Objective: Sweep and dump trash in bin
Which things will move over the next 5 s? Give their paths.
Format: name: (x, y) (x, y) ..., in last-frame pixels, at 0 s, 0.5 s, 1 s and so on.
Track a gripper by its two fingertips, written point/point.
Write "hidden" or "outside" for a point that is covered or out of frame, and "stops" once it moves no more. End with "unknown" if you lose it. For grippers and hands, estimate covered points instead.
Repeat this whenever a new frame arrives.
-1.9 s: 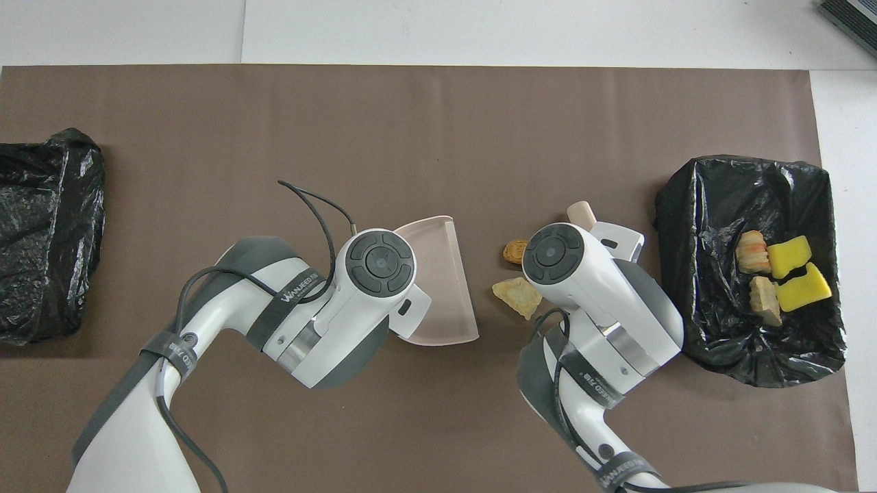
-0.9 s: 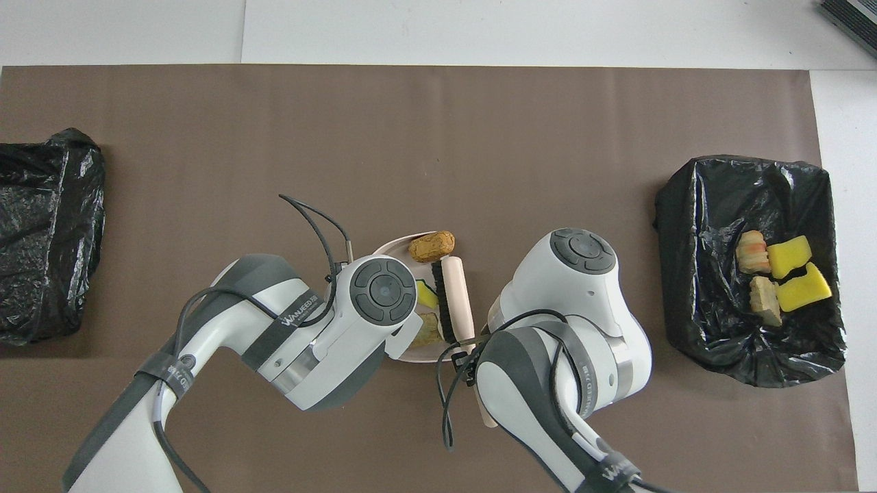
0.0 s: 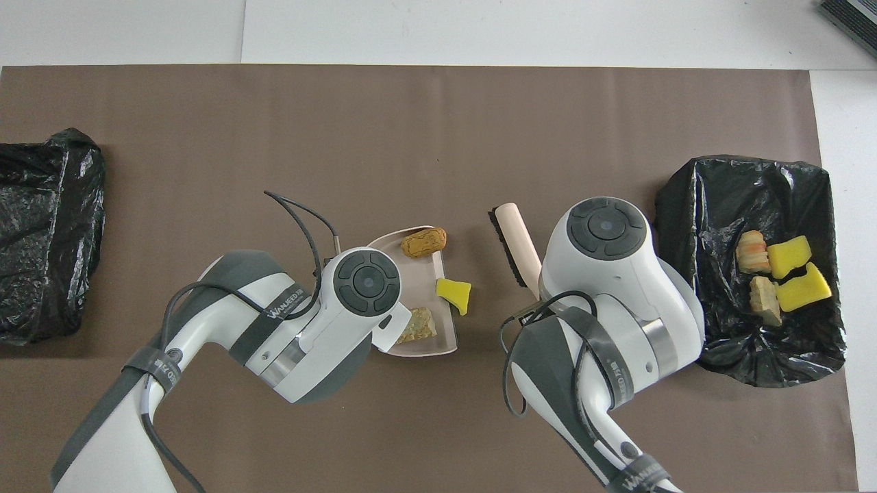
beige dustpan: (397, 294) (397, 294) (396, 294) (391, 289) (352, 275) (241, 230) (85, 203) hidden hidden hidden hidden
beige hand brush: (537, 290) (480, 304) (458, 316) (522, 330) (534, 345) (493, 374) (449, 399) (427, 411) stops
orange-brown nugget: (423, 242) (419, 244) (395, 256) (392, 252) (362, 237) (246, 191) (87, 170) hidden hidden hidden (30, 244)
tan food wedge: (415, 325) (414, 325) (404, 322) (399, 319) (355, 305) (249, 266) (90, 244) hidden hidden hidden (1, 297)
yellow sponge piece: (454, 294) (440, 301) (421, 304) (443, 303) (407, 292) (298, 244) (130, 222) hidden hidden hidden hidden
robot's left gripper: (334, 313)/(331, 295) (332, 313)/(330, 295) (331, 312)/(329, 294) (327, 303)/(326, 285) (290, 282)/(291, 265) (197, 251)/(197, 232) (10, 237)/(6, 215) outside outside outside outside
robot's right gripper: (562, 316)/(548, 322) (500, 329)/(487, 334) (475, 351)/(462, 355) (541, 373)/(524, 376) (553, 382)/(536, 384) (504, 416)/(487, 418) (461, 436)/(444, 436) (440, 452)/(424, 453) (438, 449)/(422, 449) (441, 442)/(408, 443) (450, 404)/(392, 402)

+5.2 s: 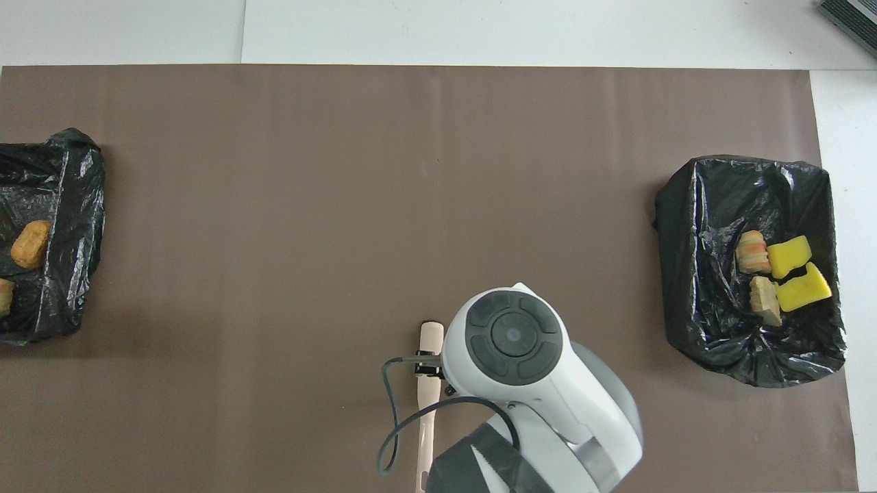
beige dustpan: hidden (23, 215) (145, 224) (290, 239) (366, 215) (394, 193) (409, 183) stops
robot's left gripper: outside outside (40, 247)/(36, 224) (243, 290)/(229, 274) (345, 267)/(326, 261) (386, 231)/(367, 228) (412, 228)/(394, 227) (413, 229)/(390, 227) (374, 212)/(319, 210) (257, 248)/(189, 241) (176, 264)/(93, 255)
robot's right gripper: (492, 373)/(431, 370) (675, 287)/(607, 291) (839, 272)/(764, 265) (857, 257)/(779, 251) (847, 245)/(771, 239) (861, 251)/(785, 243) (875, 248)/(801, 237) stops

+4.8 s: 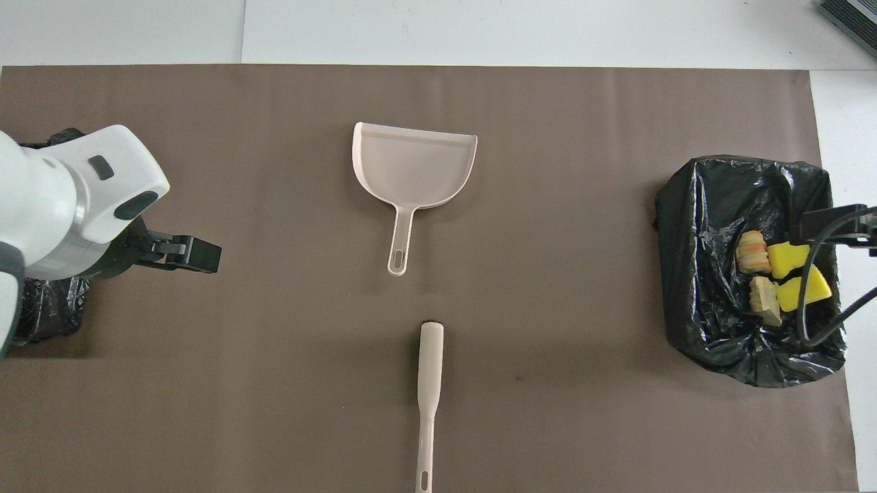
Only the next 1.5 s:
robot's left gripper: (207, 262)/(132, 254) (155, 257)/(70, 249) (138, 251)/(54, 243) (83, 254)/outside

